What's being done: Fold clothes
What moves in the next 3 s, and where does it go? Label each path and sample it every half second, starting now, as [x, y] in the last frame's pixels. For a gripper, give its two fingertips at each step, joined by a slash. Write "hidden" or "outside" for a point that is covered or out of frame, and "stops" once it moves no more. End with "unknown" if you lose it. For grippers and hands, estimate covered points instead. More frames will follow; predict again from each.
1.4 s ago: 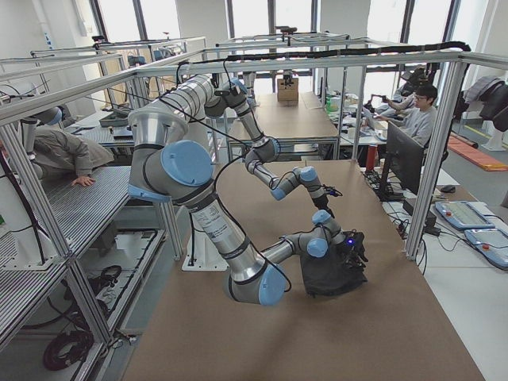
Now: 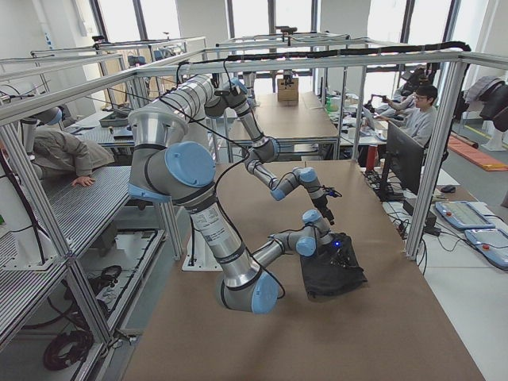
left gripper: [332, 225]/[334, 224] [331, 224]/[333, 223] [331, 217]/[333, 216] [330, 210]/[333, 209] [328, 192]/[330, 191] [326, 173]/[328, 171] [324, 158]/[326, 156]
right gripper: [344, 267]/[348, 263] [355, 274]/[358, 271] [362, 293]/[366, 290] [370, 311]/[374, 309] outside outside outside

